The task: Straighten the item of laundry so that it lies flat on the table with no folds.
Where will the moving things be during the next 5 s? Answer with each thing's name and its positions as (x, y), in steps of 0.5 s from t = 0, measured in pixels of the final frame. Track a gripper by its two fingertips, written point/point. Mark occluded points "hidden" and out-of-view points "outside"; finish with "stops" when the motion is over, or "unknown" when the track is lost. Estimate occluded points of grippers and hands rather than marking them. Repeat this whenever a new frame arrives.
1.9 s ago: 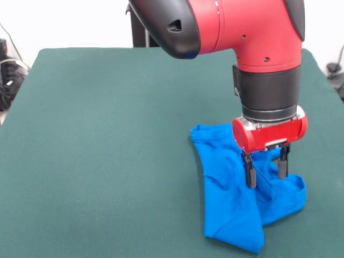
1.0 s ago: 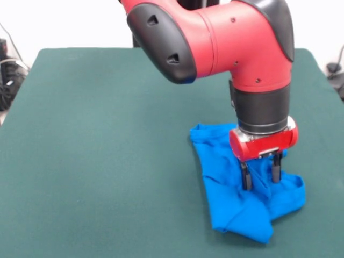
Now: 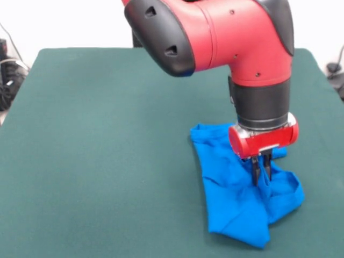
blue t-shirt: (245, 182) (245, 176) (248, 164) (248, 159) (215, 157) (182, 159) (185, 160) (177, 154) (163, 146) (157, 146) (151, 149)
gripper: (266, 185)/(266, 185) (269, 163)/(269, 163) (267, 127)/(267, 127) (250, 103)/(250, 103) (184, 101)/(184, 101) (151, 107)/(151, 107) (165, 109)/(165, 109) (156, 102)/(156, 102) (128, 88)/(128, 88) (119, 92)/(119, 92) (109, 94)/(109, 94)

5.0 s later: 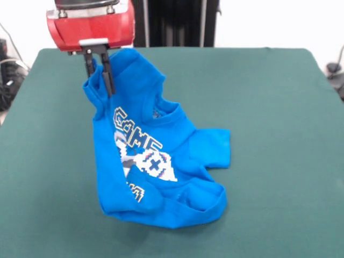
blue t-shirt: (151, 148) (153, 156) (160, 163) (161, 164) (147, 155) (101, 134) (94, 131) (104, 123) (160, 100) (258, 85) (269, 77)
gripper: (109, 94)/(109, 94) (113, 103)/(113, 103) (141, 113)/(141, 113) (152, 118)/(152, 118) (114, 102)/(114, 102) (55, 75)/(55, 75) (59, 76)/(59, 76) (75, 64)/(75, 64) (144, 4)/(144, 4) outside outside

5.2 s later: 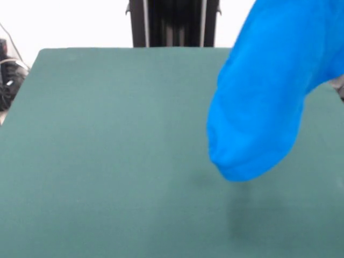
blue t-shirt: (274, 73) (267, 70) (312, 80) (336, 94) (333, 107) (320, 126) (307, 142) (295, 140) (267, 134) (225, 136) (207, 132)
gripper: outside outside outside outside outside outside outside outside (283, 39)/(283, 39) (195, 57)/(195, 57) (164, 51)/(164, 51)

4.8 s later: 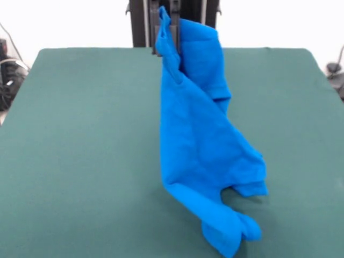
blue t-shirt: (207, 134) (207, 129) (190, 142) (169, 168) (165, 176) (163, 183) (162, 183) (152, 178) (134, 169) (124, 165) (124, 164)
gripper: (168, 55)/(168, 55) (171, 47)/(171, 47) (156, 58)/(156, 58) (127, 94)/(127, 94) (115, 120)/(115, 120) (107, 133)/(107, 133) (102, 138)/(102, 138) (82, 136)/(82, 136) (50, 130)/(50, 130) (39, 130)/(39, 130) (39, 130)/(39, 130)

